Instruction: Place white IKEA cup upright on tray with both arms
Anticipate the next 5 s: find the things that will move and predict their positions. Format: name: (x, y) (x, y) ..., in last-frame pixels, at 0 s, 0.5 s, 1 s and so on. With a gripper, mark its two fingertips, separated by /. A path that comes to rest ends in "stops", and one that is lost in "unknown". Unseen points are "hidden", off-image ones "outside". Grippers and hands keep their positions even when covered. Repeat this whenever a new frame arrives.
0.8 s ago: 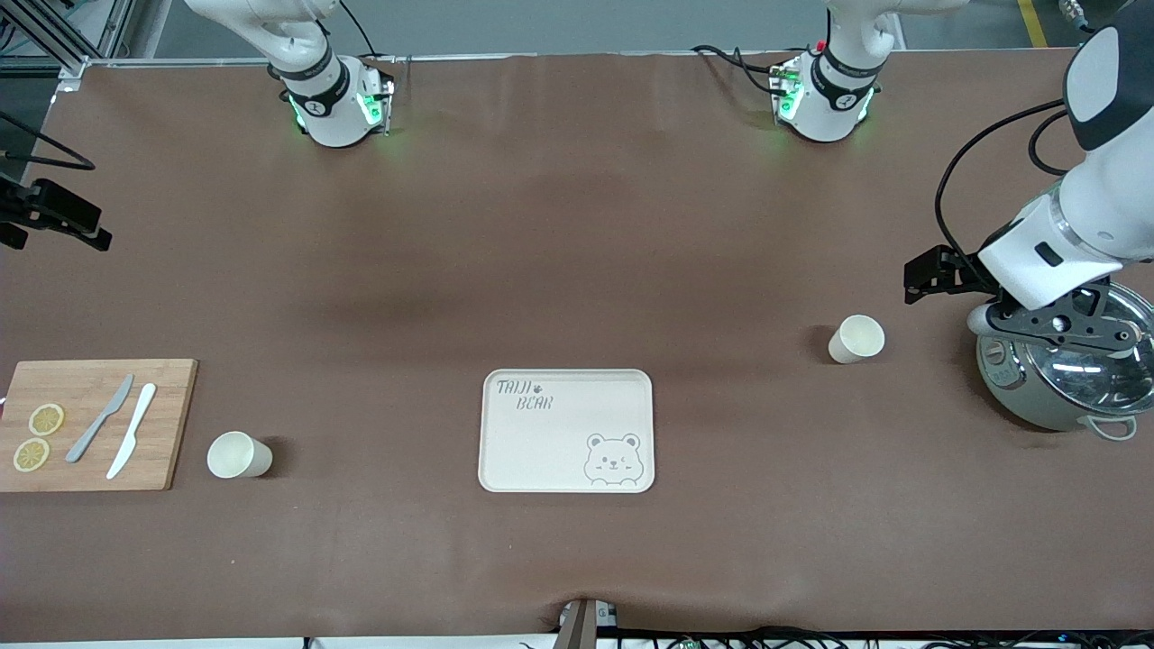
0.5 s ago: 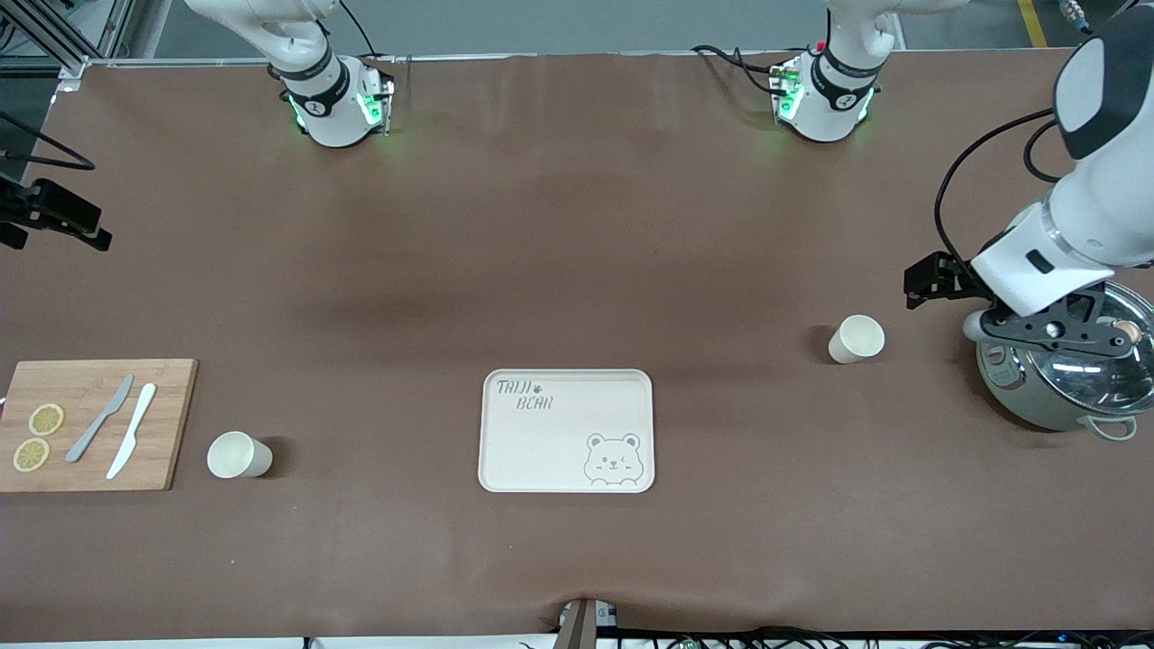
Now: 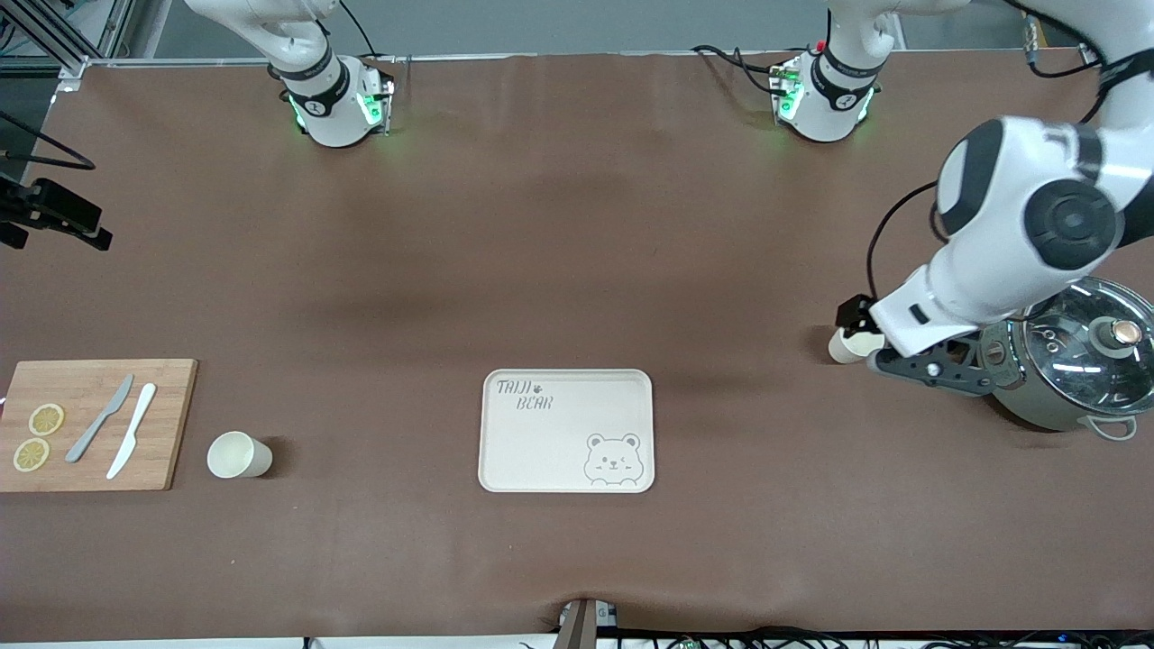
white cup: (238, 454) (238, 454) (238, 454) (238, 454) (238, 454) (238, 454) (240, 454) (246, 456) (272, 464) (332, 463) (395, 452)
white cup: (856, 339) (856, 339) (856, 339) (856, 339) (857, 339) (860, 341) (860, 358) (773, 369) (691, 393) (650, 396) (625, 395)
robot's left gripper: (850, 332)/(914, 347) (887, 339)/(943, 354) (882, 330)/(936, 345) (872, 332)/(924, 347) (857, 340)/(906, 355) (877, 348)/(896, 354) (883, 370)/(886, 371) (791, 379)/(794, 380) (707, 399)/(710, 399) (661, 403)/(664, 403) (640, 396)/(643, 396)
robot's right gripper: (30, 242)/(107, 243) (63, 267)/(135, 268) (127, 358)/(190, 359) (165, 436)/(224, 437) (205, 451)/(258, 451) (226, 454)/(276, 454) (252, 454)/(269, 454) (258, 456)/(260, 456) (280, 467)/(282, 466) (340, 462)/(342, 461) (412, 451)/(414, 451)

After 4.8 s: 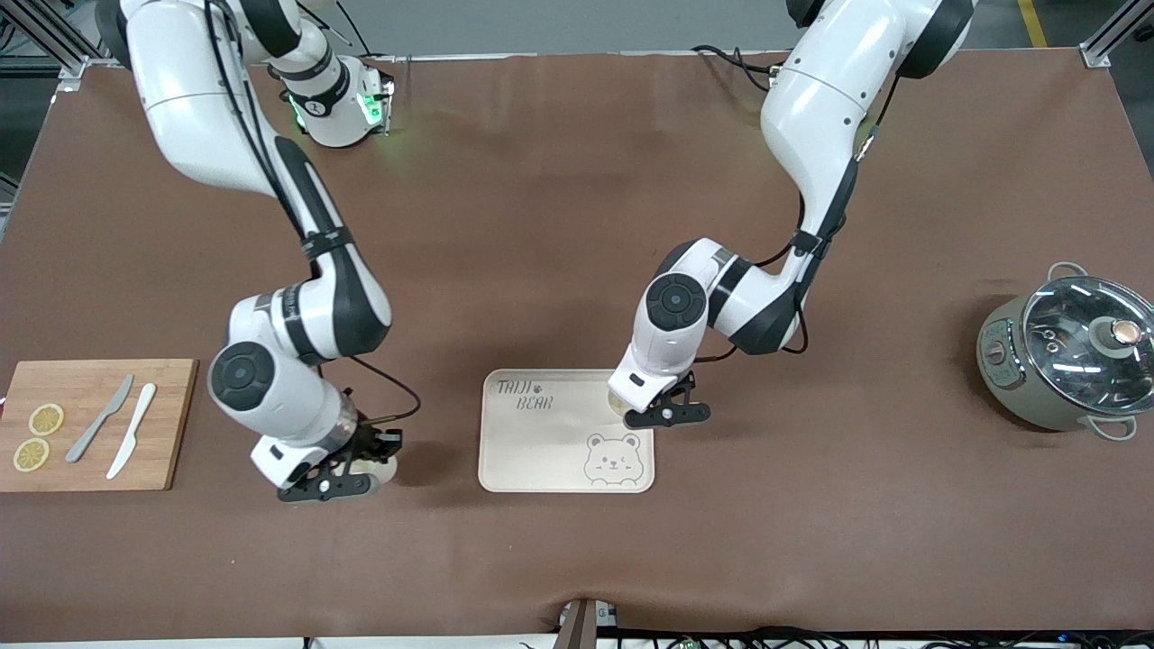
white cup: (370, 462) (435, 437) (480, 420) hidden hidden (507, 418) stops
robot's left gripper: (647, 400)/(650, 399) (631, 393)/(633, 393) (633, 393)/(635, 393) (621, 399)/(652, 396) (686, 391)/(745, 386) (856, 428)/(918, 442) (897, 442)/(957, 449) (961, 348)/(1034, 354) (989, 240)/(1072, 249) (1001, 238)/(1084, 249) (1011, 238)/(1095, 249)
robot's right gripper: (382, 458)/(385, 457) (452, 439)/(454, 439) (504, 426)/(506, 426) (514, 417)/(524, 417) (491, 421)/(537, 421) (452, 423)/(506, 427) (344, 440)/(400, 454) (207, 433)/(259, 460) (80, 404)/(140, 425) outside/(62, 372) (2, 297)/(72, 306)

